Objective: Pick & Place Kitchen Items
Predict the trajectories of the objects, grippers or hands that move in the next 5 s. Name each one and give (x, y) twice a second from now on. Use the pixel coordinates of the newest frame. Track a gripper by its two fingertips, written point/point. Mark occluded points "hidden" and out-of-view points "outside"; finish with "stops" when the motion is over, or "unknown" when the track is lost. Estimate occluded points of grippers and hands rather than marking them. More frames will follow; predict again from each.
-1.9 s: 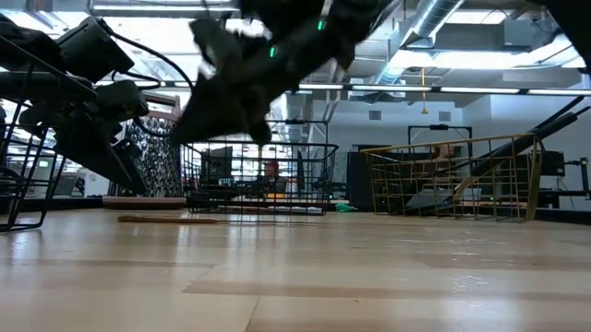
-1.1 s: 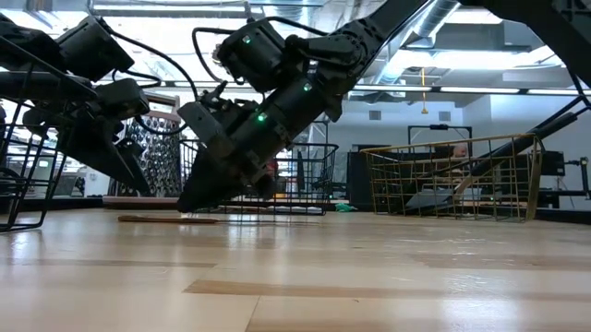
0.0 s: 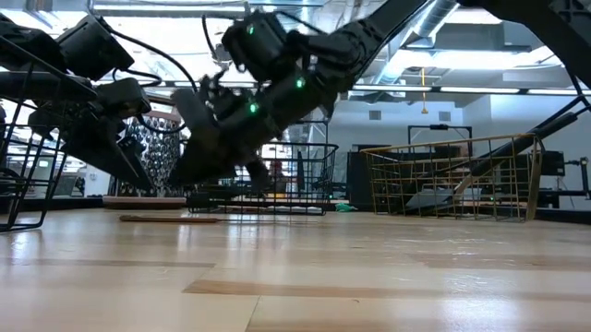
copper-colored knife: (219, 220) (211, 220) (211, 220) (213, 221) (214, 221) (217, 222) (218, 222) (219, 222) (227, 221) (231, 217) (233, 216)
robot's left gripper: (152, 185)/(140, 179) (153, 184)/(142, 177) (153, 184)/(141, 178) (160, 183)/(152, 177) (155, 207)/(145, 203) (164, 200)/(152, 197) (163, 212)/(147, 213) (169, 219)/(153, 221) (167, 233)/(155, 235) (169, 228)/(169, 228) (169, 224)/(169, 224)
robot's right gripper: (174, 180)/(174, 180) (147, 208)/(147, 208) (161, 211)/(161, 211) (158, 209)/(158, 209) (160, 206)/(160, 206) (154, 209)/(154, 209) (145, 191)/(145, 191) (149, 135)/(149, 135) (179, 61)/(179, 61) (196, 36)/(196, 36) (243, 142)/(245, 143)

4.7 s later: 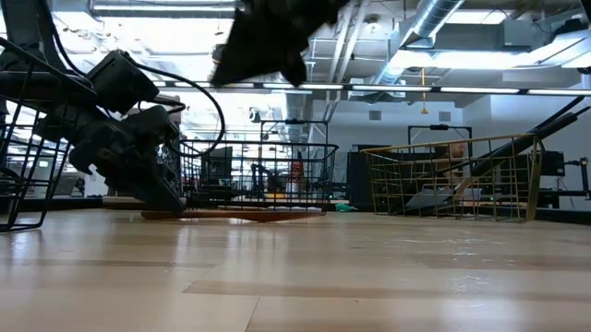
copper-colored knife: (233, 216) (233, 216) (233, 216) (233, 213) (233, 213) (230, 212) (230, 185) (247, 127) (257, 99) (255, 133) (258, 163)
robot's left gripper: (169, 224)/(169, 224) (169, 224)/(169, 224) (169, 223)/(169, 223) (172, 221)/(172, 221) (176, 231)/(168, 231) (178, 228)/(178, 228) (186, 194)/(186, 194) (217, 120)/(217, 120) (237, 94)/(237, 94) (233, 132)/(233, 132) (233, 159)/(233, 159)
robot's right gripper: (214, 80)/(214, 80) (228, 169)/(235, 170) (232, 220)/(241, 216) (247, 235)/(249, 234) (241, 233)/(241, 233) (237, 206)/(240, 205) (267, 65)/(274, 72) outside outside outside outside

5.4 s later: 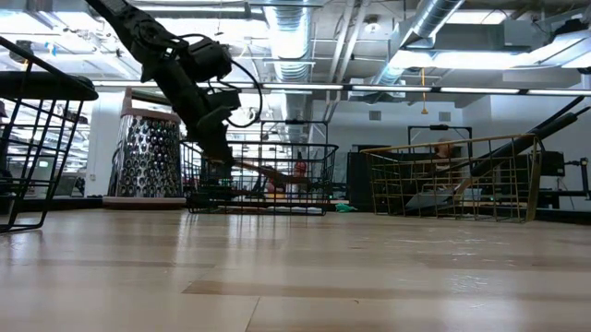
copper-colored knife: (259, 171) (253, 181) (238, 206) (233, 207) stops
robot's left gripper: (232, 162)/(232, 162) (230, 163)/(230, 163) (230, 162)/(233, 162) (228, 89)/(230, 86) (203, 18)/(203, 18) (191, 35)/(191, 35) (174, 74)/(174, 74) (174, 106)/(174, 106) (170, 127)/(170, 127) stops
robot's right gripper: outside outside outside outside outside outside (470, 43)/(470, 43) (467, 66)/(467, 66) (467, 77)/(467, 77) stops

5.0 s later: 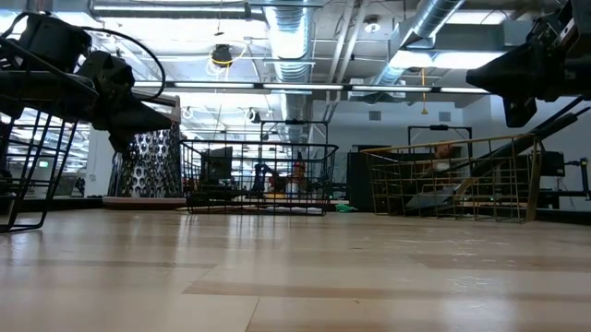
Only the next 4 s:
robot's left gripper: (171, 124)/(171, 124) (171, 124)/(171, 124) (165, 84)/(165, 84) (155, 57)/(155, 57) (154, 53)/(154, 53) stops

